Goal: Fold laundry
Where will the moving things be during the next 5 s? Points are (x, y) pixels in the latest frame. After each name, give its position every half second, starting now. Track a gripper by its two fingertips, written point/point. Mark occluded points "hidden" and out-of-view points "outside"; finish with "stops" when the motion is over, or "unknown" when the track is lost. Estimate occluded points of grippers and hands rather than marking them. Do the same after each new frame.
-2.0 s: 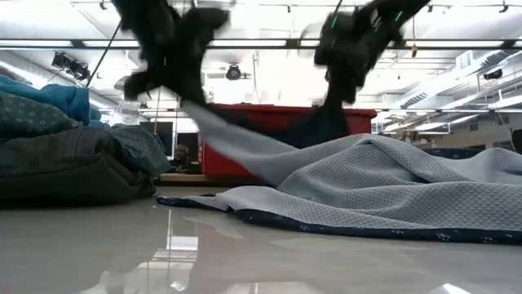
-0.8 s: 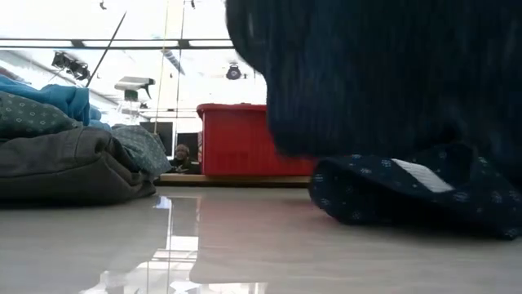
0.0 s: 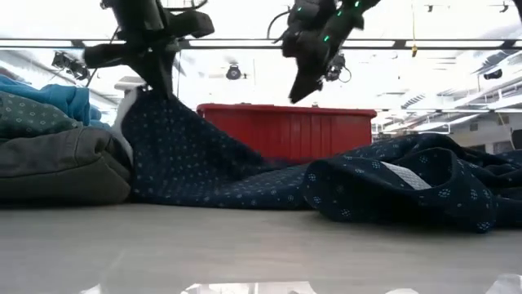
navy patterned shirt with grey panel: (338, 176) (346, 178) (353, 181) (352, 183) (319, 181) (317, 182) (336, 186) (346, 188) (345, 189) (344, 183) (341, 188)
robot's left gripper: (169, 101)/(170, 101) (289, 75)/(294, 67) (348, 141)/(350, 138) (326, 169)/(326, 169) (243, 135)/(243, 135) (216, 168)/(216, 168) (268, 119)/(269, 118) (373, 103)/(386, 85) (365, 185)/(376, 180) (337, 110)/(337, 110) (236, 138)/(237, 138)
robot's right gripper: (290, 98)/(291, 102) (397, 79)/(400, 90) (454, 103)/(463, 111) (458, 100)/(466, 109) (416, 107)/(425, 114) (384, 176)/(389, 179) (504, 151)/(504, 154) (440, 124)/(444, 130) (448, 125)/(451, 131) (443, 124)/(446, 130) (412, 137)/(416, 141)

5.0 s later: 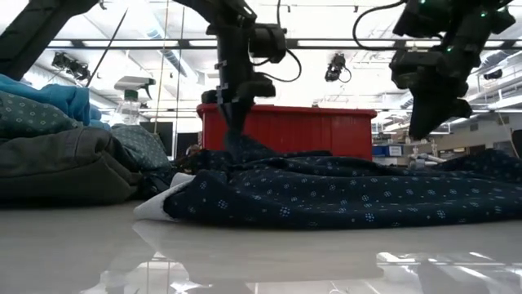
navy patterned shirt with grey panel: (341, 188) (341, 189) (341, 189) (334, 188) (336, 189) (344, 191) (344, 191) (344, 191) (346, 191) (347, 166) (367, 110)
robot's left gripper: (236, 138)/(237, 138) (240, 126)/(246, 120) (260, 131)/(260, 124) (244, 179)/(242, 172) (250, 129)/(254, 122) (246, 178)/(251, 174) (252, 191)/(257, 187) (247, 192)/(250, 189) (246, 199)/(247, 198) (250, 91)/(250, 91) outside
robot's right gripper: (412, 137)/(416, 141) (386, 140)/(396, 149) (370, 159)/(379, 171) (338, 134)/(346, 140) (378, 168)/(387, 173) (403, 164)/(413, 171) (427, 144)/(440, 149) (421, 182)/(434, 183) (419, 202)/(423, 202) (406, 97)/(406, 97) outside

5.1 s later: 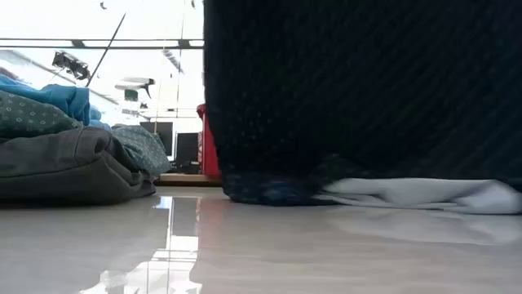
navy patterned shirt with grey panel: (371, 98) (367, 114) (360, 138) (349, 185) (359, 199) (371, 198) (379, 196) (379, 194) (373, 194) (346, 188) (303, 173)
robot's left gripper: outside outside (204, 17)/(204, 17) (192, 130)/(195, 130) (194, 131)/(204, 123) (246, 148)/(255, 133) (284, 68)/(300, 19) (222, 145)/(209, 137) (226, 199)/(213, 201) (142, 118)/(141, 117) (146, 90)/(142, 87)
robot's right gripper: outside outside (399, 34)/(399, 34) (355, 138)/(360, 137) (348, 120)/(356, 131) (479, 183)/(474, 192) outside (397, 94)/(404, 118) (344, 184)/(362, 198) outside outside

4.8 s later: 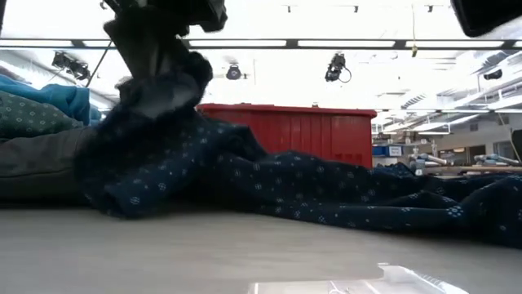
navy patterned shirt with grey panel: (314, 180) (285, 163) (253, 212) (254, 212) (260, 213) (258, 214) (254, 200) (253, 196) (253, 196) (325, 191) (343, 189)
robot's left gripper: (147, 91)/(145, 89) outside (129, 7)/outside (279, 149)/(281, 145) (228, 190)/(231, 188) (224, 161)/(227, 160) (247, 141)/(250, 139) (216, 180)/(218, 179) (178, 190)/(179, 190) (195, 182)/(197, 181) (222, 138)/(222, 138)
robot's right gripper: outside outside outside outside outside (461, 204)/(461, 204) (402, 189)/(402, 189) (392, 154)/(392, 154) outside (456, 189)/(456, 189) (437, 151)/(437, 151)

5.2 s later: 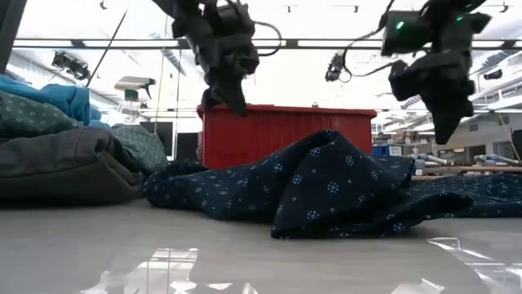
navy patterned shirt with grey panel: (343, 189) (343, 189) (343, 189) (296, 206) (273, 214) (273, 217) (294, 206) (329, 184) (343, 180) (348, 184) (359, 188)
robot's left gripper: (245, 116)/(245, 115) (245, 107)/(240, 89) (228, 174)/(214, 167) (100, 184)/(88, 182) (78, 139)/(18, 128) (88, 241)/(31, 256) (99, 35)/(99, 34) (224, 77)/(224, 77) (236, 128)/(241, 123) (213, 144)/(221, 136) (209, 193)/(212, 191)
robot's right gripper: (441, 144)/(441, 144) (445, 143)/(445, 144) outside outside outside outside outside outside outside outside outside

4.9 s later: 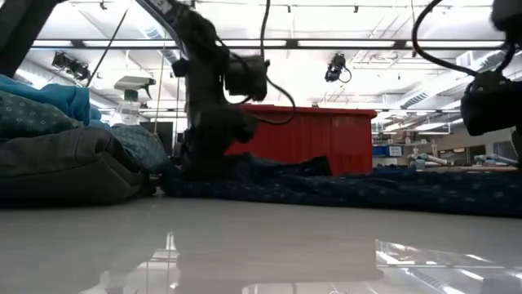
navy patterned shirt with grey panel: (355, 186) (375, 194) (375, 208) (381, 200) (386, 195) (377, 200) (351, 214) (351, 214) (290, 204) stops
robot's left gripper: (207, 195)/(211, 193) (219, 178)/(220, 177) (206, 153)/(208, 152) (260, 65)/(264, 52) (401, 55)/(417, 22) (423, 192)/(444, 169) (220, 170)/(223, 166) (392, 75)/(396, 69) (126, 222)/(126, 214) (340, 15)/(342, 9) (263, 201)/(266, 198)
robot's right gripper: outside (478, 217)/(478, 217) (391, 135)/(392, 136) outside outside outside outside outside outside (416, 152)/(416, 153) (447, 209)/(447, 209)

